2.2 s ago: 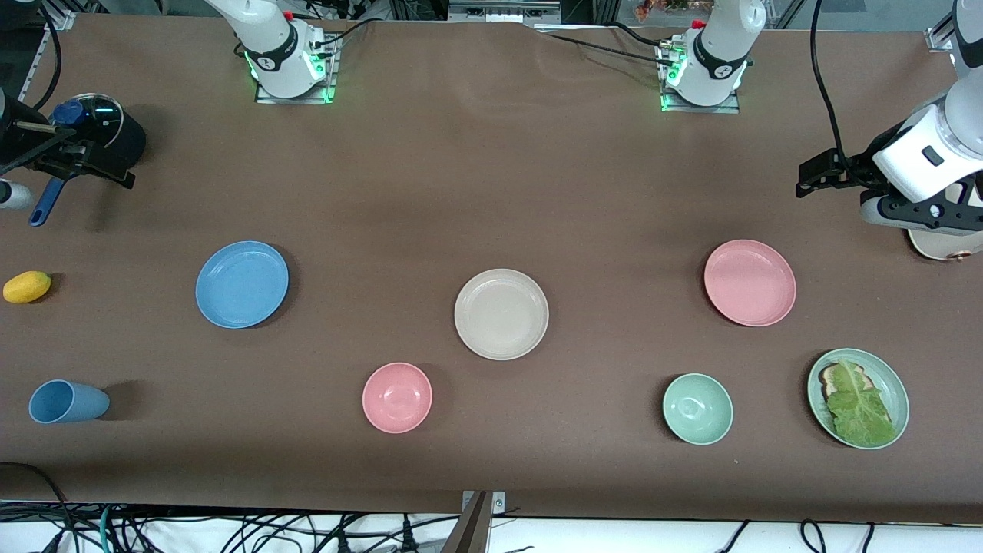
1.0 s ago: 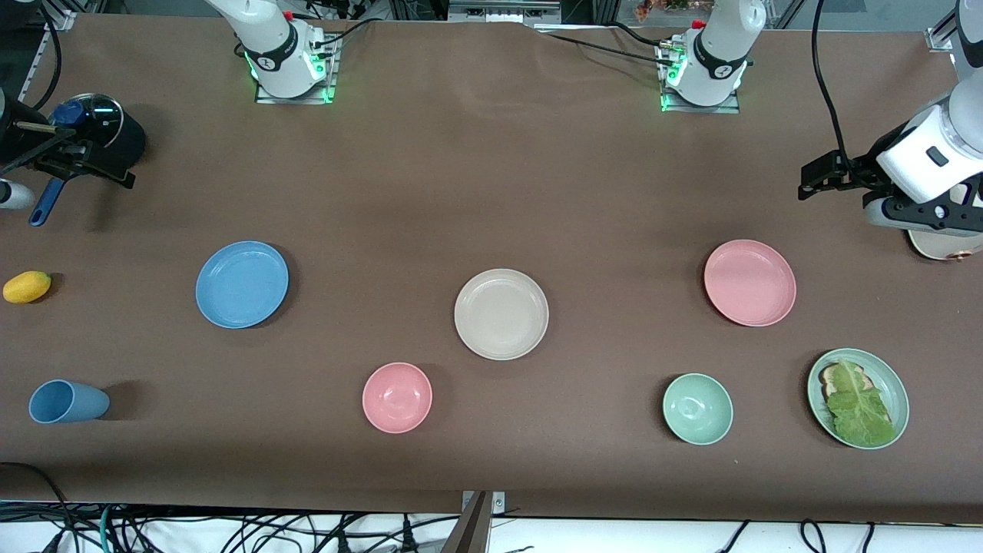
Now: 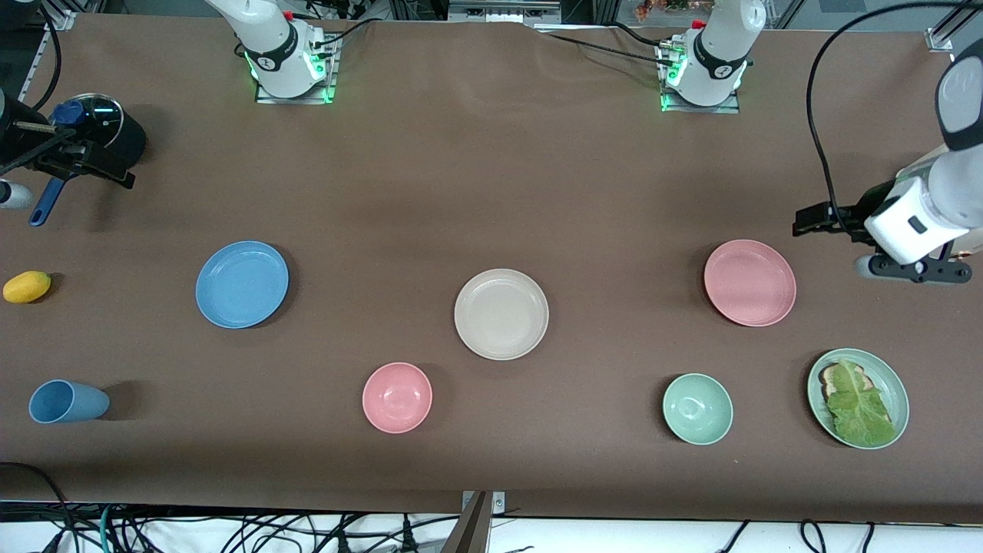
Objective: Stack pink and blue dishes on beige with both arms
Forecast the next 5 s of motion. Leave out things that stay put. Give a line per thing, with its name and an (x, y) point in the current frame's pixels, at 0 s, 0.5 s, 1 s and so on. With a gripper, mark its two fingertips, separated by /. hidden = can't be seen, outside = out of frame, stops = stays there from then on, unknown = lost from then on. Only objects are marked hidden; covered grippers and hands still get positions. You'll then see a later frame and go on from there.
robot's left gripper: (797, 229)/(850, 235) (822, 248)/(871, 249) (835, 279)/(872, 281) (824, 301)/(851, 298) (808, 308)/(835, 307) (790, 304)/(819, 305) (783, 298)/(812, 303) (779, 295)/(807, 301) (772, 296)/(799, 302) (778, 301)/(787, 304) (781, 303)/(783, 303)

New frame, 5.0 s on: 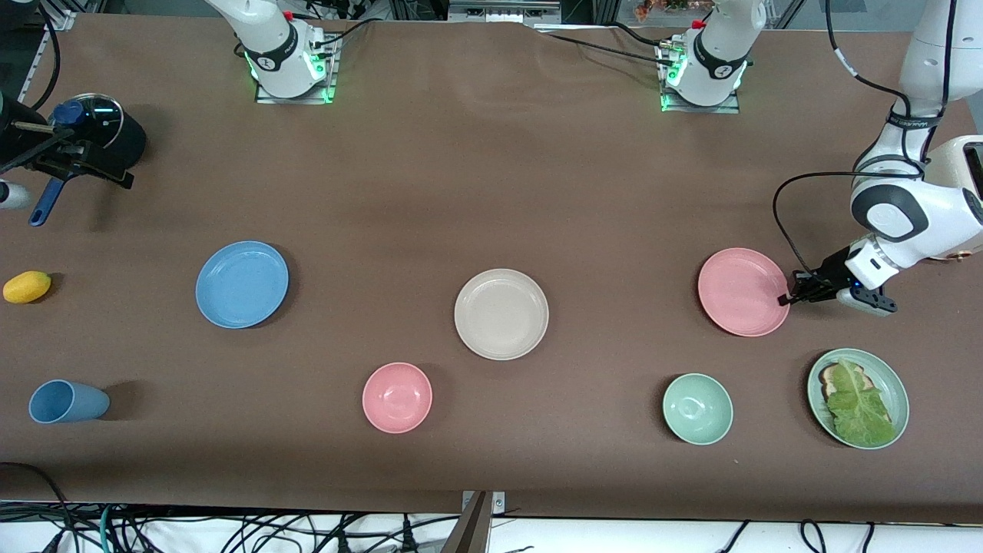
pink plate: (743, 292) (741, 293) (726, 294) (678, 296) (631, 298) (585, 299) (549, 299) (519, 304) (513, 307) (507, 310) (502, 313)
robot's left gripper: (781, 303)/(783, 303) (781, 303)/(783, 304) (765, 301)/(767, 302) (716, 298)/(718, 299) (678, 299)/(681, 300) (627, 301)/(629, 301) (592, 302)/(594, 302) (561, 305)/(563, 305) (544, 307)/(546, 307) (542, 315)/(554, 316) (537, 315)/(572, 316)

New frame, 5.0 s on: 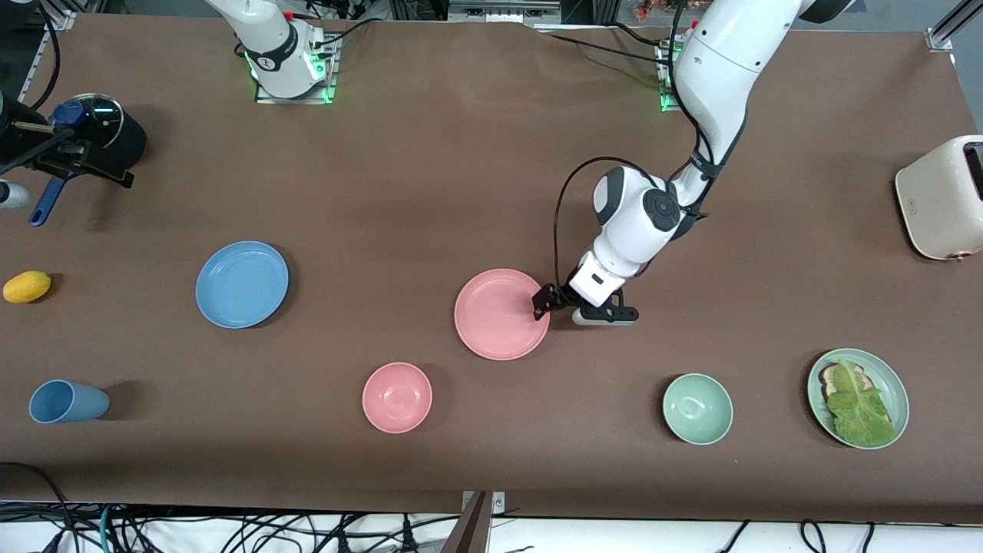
blue plate: (241, 284) (241, 284) (241, 284) (241, 284) (241, 284) (241, 284) (241, 284) (240, 285) (242, 288) (298, 282) (394, 280)
robot's left gripper: (536, 315)/(571, 317) (581, 305)/(622, 310) (636, 291)/(683, 297) (710, 273)/(761, 285) (776, 253)/(831, 264) (818, 216)/(880, 226) (822, 178)/(885, 187) (837, 182)/(899, 189) (828, 186)/(888, 192) stops
robot's right gripper: (70, 175)/(128, 183) (68, 176)/(127, 184) (103, 207)/(154, 217) (143, 249)/(183, 255) (168, 271)/(196, 274) (181, 274)/(207, 276) (193, 276)/(207, 277) (203, 278)/(204, 278) (201, 284)/(202, 284) (247, 283)/(248, 283) (347, 281)/(349, 281)

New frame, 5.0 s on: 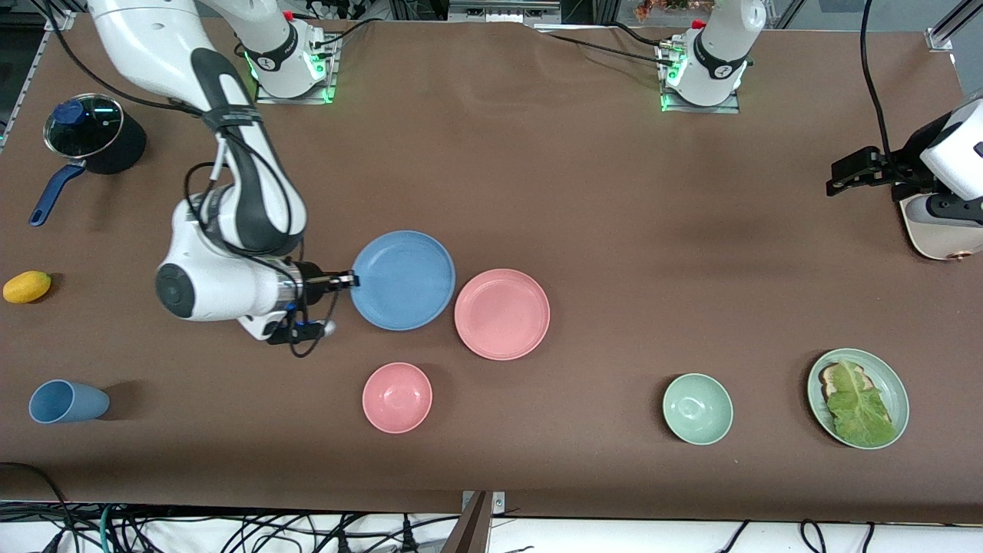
blue plate: (402, 280) (471, 300) (489, 305) (499, 303) (500, 305) stops
robot's right gripper: (354, 282)/(355, 282) (423, 298)/(424, 298) (441, 305)/(442, 304) (451, 301)/(453, 301) (454, 302)/(455, 302) (430, 314)/(452, 311) (354, 312)/(398, 311) (230, 280)/(281, 286) (121, 233)/(178, 241) (92, 187)/(154, 193) (78, 186)/(139, 190)

